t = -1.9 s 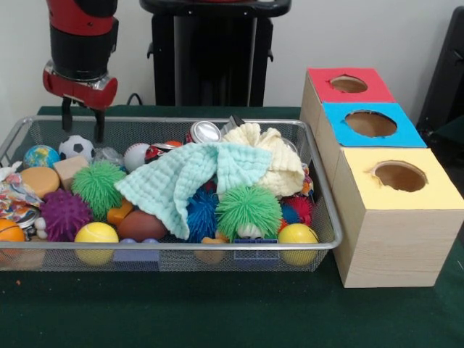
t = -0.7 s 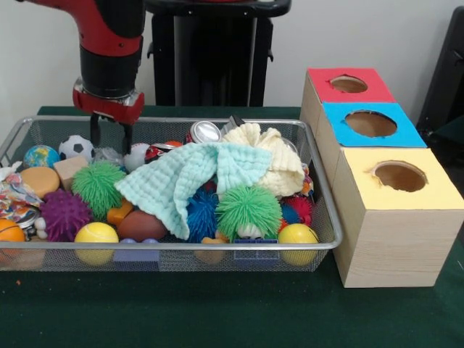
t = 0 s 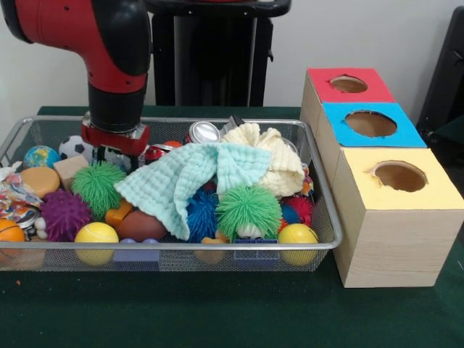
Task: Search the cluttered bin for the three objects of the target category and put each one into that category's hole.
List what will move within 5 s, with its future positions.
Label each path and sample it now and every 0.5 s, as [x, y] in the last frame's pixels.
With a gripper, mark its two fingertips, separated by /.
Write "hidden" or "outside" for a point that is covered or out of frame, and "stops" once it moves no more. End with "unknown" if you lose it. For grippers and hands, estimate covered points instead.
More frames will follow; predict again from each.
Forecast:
clear crushed plastic bottle: [114, 159] [112, 156] [109, 156] stops
gripper: [122, 182]/[100, 177] [122, 180]/[100, 175] [101, 147]/[78, 140] [93, 140]/[70, 132] [105, 140]/[83, 133] [115, 140]/[93, 133] [116, 155]/[95, 148] [116, 159]/[95, 152] [111, 160]/[96, 155] [111, 159]/[95, 154] [105, 128]/[105, 128]

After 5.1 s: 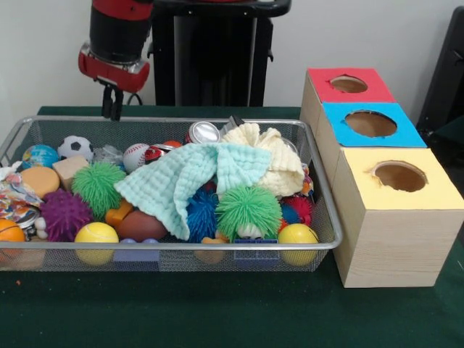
gripper: [106, 115]/[106, 115] [95, 109]/[95, 109] [87, 135]/[87, 135] [112, 150]/[91, 143] [122, 156]/[101, 150] [133, 169]/[112, 163] [130, 167]/[108, 161] [109, 132]/[87, 124] [88, 127]/[67, 119] [96, 140]/[75, 133] [106, 145]/[86, 138]

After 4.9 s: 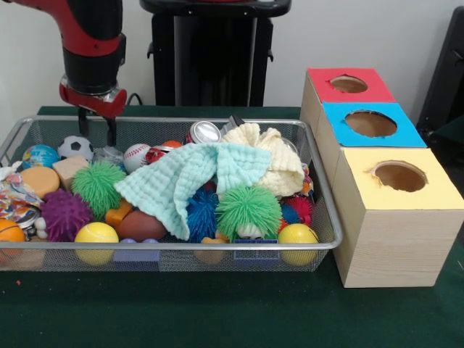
small soccer ball: [75, 151] [76, 151] [76, 151] [75, 151] [75, 154] [75, 154] [85, 152] [86, 152] [84, 152] stops
blue globe ball: [41, 160] [41, 161] [41, 161] [41, 161] [38, 159] [39, 158] [47, 159] [48, 155] [47, 153] stops
gripper: [103, 144]/[83, 137] [110, 148]/[90, 141] [114, 154]/[94, 147] [113, 154]/[93, 148] [116, 170]/[95, 163] [113, 172]/[103, 168] [112, 172]/[112, 172] [110, 169]/[110, 169] [102, 137]/[102, 137] [114, 130]/[114, 130] [123, 150]/[113, 147]

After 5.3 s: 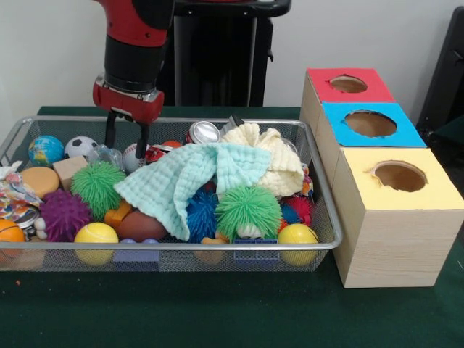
gripper: [131, 156]/[109, 148] [125, 155]/[102, 148] [93, 155]/[72, 147] [91, 173]/[71, 165] [88, 171]/[67, 163] [90, 161]/[68, 153] [116, 166]/[92, 158] [119, 163]/[96, 155] [117, 147]/[93, 139] [119, 146]/[97, 138] [125, 155]/[103, 147]

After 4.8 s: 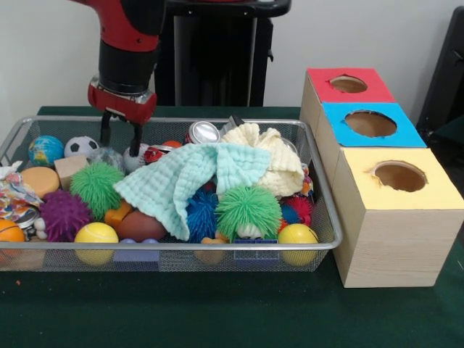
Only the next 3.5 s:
gripper: [124, 152]/[103, 145] [122, 154]/[101, 147] [109, 148]/[87, 139] [104, 148]/[83, 138] [101, 152]/[80, 142] [101, 152]/[81, 143] [89, 138]/[70, 129] [89, 137]/[69, 129]

